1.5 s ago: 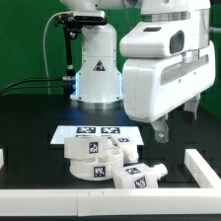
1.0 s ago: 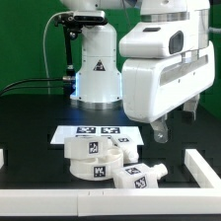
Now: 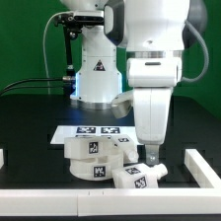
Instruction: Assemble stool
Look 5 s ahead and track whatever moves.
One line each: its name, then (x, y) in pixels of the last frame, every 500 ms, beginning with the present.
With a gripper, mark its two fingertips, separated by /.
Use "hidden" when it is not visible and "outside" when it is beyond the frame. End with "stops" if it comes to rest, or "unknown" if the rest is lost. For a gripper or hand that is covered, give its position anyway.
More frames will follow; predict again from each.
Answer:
white tagged stool leg: (139, 177) (138, 177) (138, 177) (140, 174) (151, 157) (155, 135) (156, 126) (154, 129) (152, 130) (157, 136) (163, 141)
gripper: (153, 161)/(154, 149) (139, 176)/(140, 161) (131, 184)/(133, 168) (131, 180)/(133, 171) (154, 143)/(152, 137) (155, 130)/(153, 126) (160, 126)/(153, 122) (167, 131)/(154, 127) (162, 129)/(146, 125) (171, 136)/(154, 133) (174, 141)/(155, 138)

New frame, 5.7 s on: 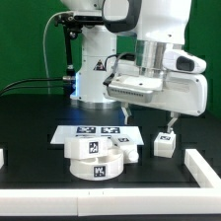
white tagged stool leg: (125, 148) (125, 148) (125, 148) (125, 148) (125, 148) (125, 148) (125, 148) (125, 148) (125, 148) (119, 143) (108, 138)
gripper: (164, 133)/(132, 126) (153, 133)/(130, 123) (143, 133)/(133, 122) (134, 127)/(144, 119) (134, 125)/(157, 120) (124, 125)/(154, 122) (107, 133)/(136, 129) (107, 141)/(137, 137) (111, 148)/(134, 144) (108, 140)/(123, 138) (92, 136)/(107, 135)

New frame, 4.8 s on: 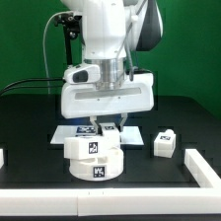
white tagged stool leg: (110, 136) (104, 140) stops
white tagged stool leg: (87, 148) (86, 148) (86, 148) (86, 148) (85, 148) (83, 147) (77, 147) (78, 149) (78, 149) (79, 149) (72, 135)
round white stool seat: (96, 163) (96, 163) (96, 163) (96, 163) (94, 163) (92, 164) (89, 164) (89, 164) (89, 164) (91, 163) (91, 163)
gripper: (100, 134)/(115, 133) (93, 138)/(109, 137) (86, 135)/(114, 132) (84, 123)/(115, 120) (76, 118)/(110, 118) (76, 116)/(107, 115) (68, 141)/(97, 143) (69, 142)/(100, 143) (67, 149)/(98, 150) (75, 149)/(90, 149) (61, 122)/(76, 121)

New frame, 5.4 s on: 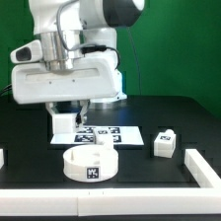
white tagged stool leg: (67, 123) (45, 141) (42, 143) (45, 144) stops
round white stool seat: (91, 163) (91, 163) (91, 163) (91, 163) (91, 163) (91, 163) (91, 163) (98, 163) (115, 163) (130, 165) (142, 168)
gripper: (61, 123)/(77, 123) (36, 141)/(51, 141) (32, 139)/(58, 137) (44, 134)/(79, 129) (68, 142)/(105, 138) (95, 149)/(130, 143) (96, 156)/(130, 150) (104, 159)/(125, 155) (117, 158)/(132, 154) (129, 157)/(142, 153) (155, 165)/(167, 159)

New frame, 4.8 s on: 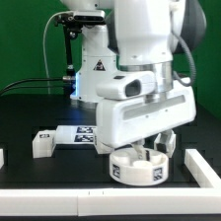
round white stool seat: (139, 166) (147, 171) (155, 174) (163, 177) (171, 180) stops
gripper: (142, 159)/(155, 154) (155, 165)/(167, 159) (174, 167)/(184, 161) (177, 175)/(187, 167) (170, 175)/(184, 166) (163, 149)/(191, 140) (153, 144)/(188, 137) (153, 139)/(190, 134) (151, 134)/(186, 132) (143, 133)/(177, 134) (147, 135)/(180, 137)

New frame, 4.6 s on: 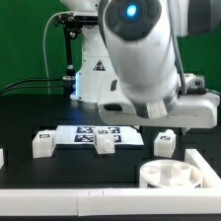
white tagged stool leg: (165, 144) (165, 144) (165, 144) (165, 144) (165, 144) (164, 144) (164, 144) (164, 142) (161, 122) (161, 108) (166, 107)
gripper: (145, 132)/(178, 133) (148, 137)/(181, 138) (148, 138)/(180, 140) (145, 137)/(177, 140) (149, 140)/(180, 144) (150, 142)/(181, 146) (156, 143)/(174, 145) (157, 139)/(173, 141) (154, 118)/(171, 118) (153, 102)/(172, 99) (152, 110)/(173, 106)

